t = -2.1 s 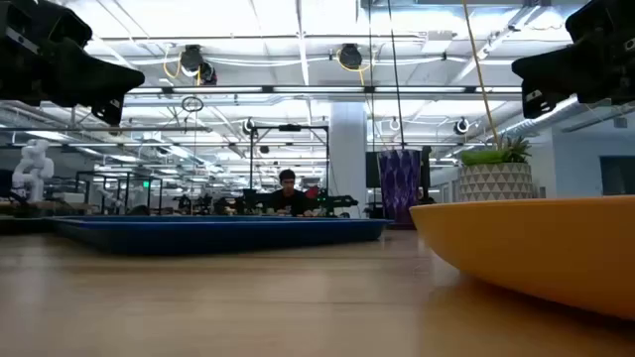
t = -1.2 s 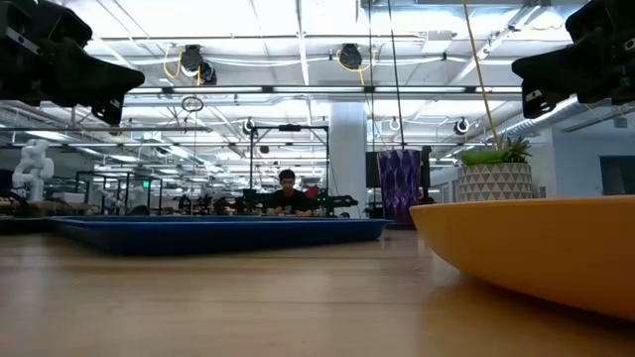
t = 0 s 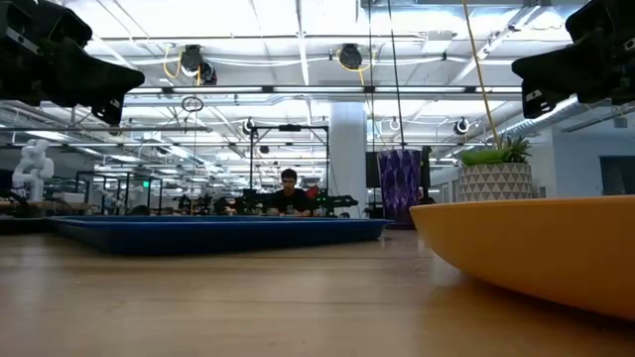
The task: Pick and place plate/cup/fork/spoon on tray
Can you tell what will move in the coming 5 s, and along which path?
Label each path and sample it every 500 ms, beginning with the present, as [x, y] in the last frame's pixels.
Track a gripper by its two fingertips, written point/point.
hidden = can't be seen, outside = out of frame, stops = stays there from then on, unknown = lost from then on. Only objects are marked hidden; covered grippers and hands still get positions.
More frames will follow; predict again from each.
blue tray: [220, 234] [220, 234] [220, 234] [220, 234] [220, 234] [220, 234] [220, 234] [219, 234] [220, 234] [236, 236] [256, 238]
robot's left gripper: [143, 78]/[141, 77] [144, 61]/[142, 60] outside [168, 52]/[169, 49] [168, 146]/[161, 150] [173, 153]/[164, 159] [175, 151]/[167, 155] stops
robot's right gripper: [517, 84]/[517, 84] [516, 60]/[516, 60] outside outside [360, 89]/[358, 91] [382, 202]/[364, 190] [368, 218]/[352, 201] [361, 230]/[350, 217] [384, 233]/[384, 233] [421, 237]/[420, 236] [472, 214]/[471, 214]

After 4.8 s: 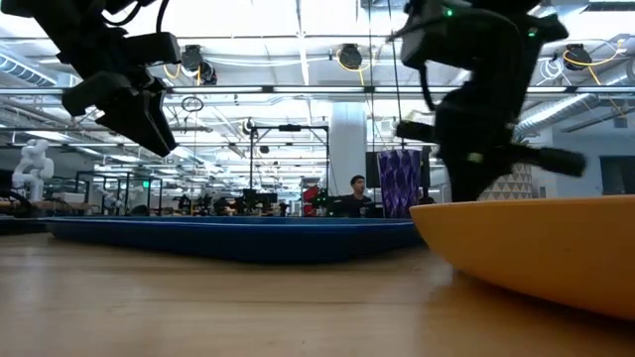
blue tray: [254, 238] [258, 238] [258, 238] [260, 238] [263, 238] [259, 239] [245, 240] [236, 241] [243, 241] [248, 241] [234, 245]
orange plate: [561, 252] [561, 252] [561, 252] [561, 252] [561, 252] [562, 252] [566, 251] [572, 249] [585, 244] [593, 241] [593, 241]
robot's left gripper: [177, 148]/[169, 155] [172, 148]/[171, 155] [150, 163]/[162, 167] [166, 183]/[172, 182] [127, 220]/[135, 222] [127, 220]/[133, 222] [74, 232]/[87, 233] [31, 237]/[43, 229] [91, 195]/[102, 194] [83, 223]/[96, 224] [69, 228]/[76, 229]
robot's right gripper: [462, 222]/[461, 222] [437, 176]/[436, 176] [433, 180]/[437, 183] [399, 197]/[401, 201] [414, 230]/[417, 229] [409, 213]/[411, 215] [406, 204]/[408, 205] stops

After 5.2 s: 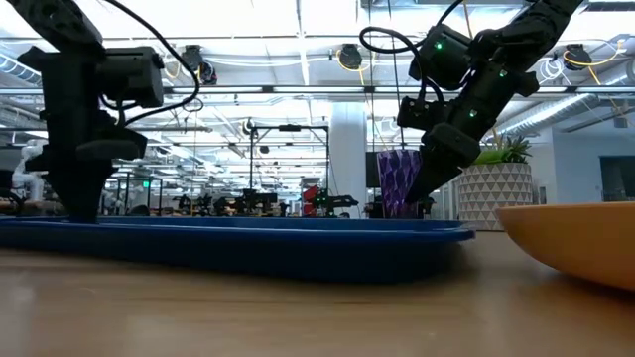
blue tray: [226, 247] [233, 241] [275, 235] [291, 236] [301, 238] [308, 241] [316, 243] stops
orange plate: [593, 241] [593, 241] [593, 241] [608, 234] [616, 235] [623, 240] [630, 244] stops
robot's left gripper: [80, 228]/[83, 228] [86, 228]/[91, 228] [105, 226]/[110, 225] [96, 225]/[102, 223] [97, 222]/[105, 219] [83, 222]/[91, 219] [76, 226]/[93, 220] [134, 192]/[154, 179] [270, 82]/[269, 67] [347, 61]/[331, 65] [431, 65]/[400, 94]
robot's right gripper: [405, 203]/[404, 203] [404, 200]/[403, 200] [420, 176]/[416, 176] [441, 165]/[435, 165] [464, 156]/[458, 158] [463, 143]/[457, 146] [463, 143]/[457, 146] [461, 138]/[455, 142] [433, 62]/[428, 74] outside outside

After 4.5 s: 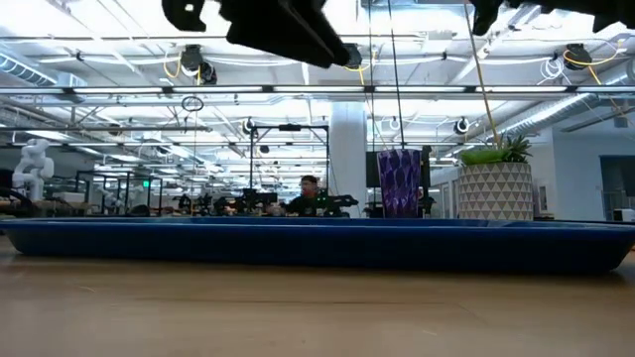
robot's left gripper: [347, 61]/[331, 65] [431, 65]/[400, 94] outside [311, 114]/[283, 139] [28, 105]/[7, 98] outside outside outside outside outside outside
robot's right gripper: outside outside outside outside/[443, 20] outside/[445, 8] outside outside outside outside outside outside

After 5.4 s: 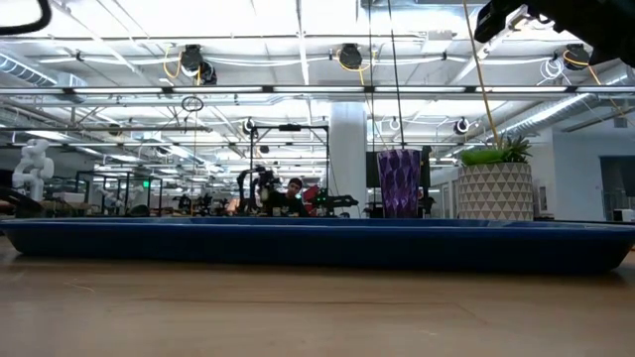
metal spoon with orange handle: hidden [35, 165] [109, 179] [173, 205] [185, 227] [183, 228] [183, 228] [183, 228] [188, 227] [191, 214] [240, 163]
robot's left gripper: outside outside [145, 182]/[150, 181] [207, 200]/[211, 200] [188, 225]/[188, 225] [179, 203]/[179, 203] [201, 204]/[211, 204] [188, 225]/[206, 228] [203, 234]/[214, 236] [204, 226]/[208, 226] [265, 159]/[269, 156]

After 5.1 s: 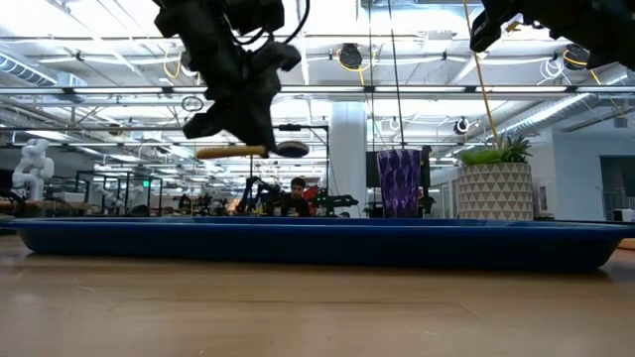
metal spoon with orange handle: [252, 151] [315, 86] [316, 34] [308, 16] [299, 20] [292, 21] [292, 21] [297, 20] [300, 20] [299, 22] [296, 23]
robot's left gripper: [269, 155]/[274, 152] [334, 88]/[336, 82] [342, 41]/[344, 32] [338, 28]/[340, 18] [330, 32]/[333, 22] [324, 37]/[327, 27] [325, 37]/[328, 26] [330, 32]/[332, 22] [331, 33]/[334, 23] [326, 40]/[329, 30] [326, 39]/[329, 29]
robot's right gripper: outside [457, 43]/[443, 51] [449, 1]/[434, 8] [431, 21]/[417, 24] [382, 32]/[371, 34] [374, 34]/[373, 34] [378, 32]/[367, 34] [368, 58]/[368, 58] [364, 50]/[364, 50] [366, 55]/[363, 55] [376, 26]/[366, 28]

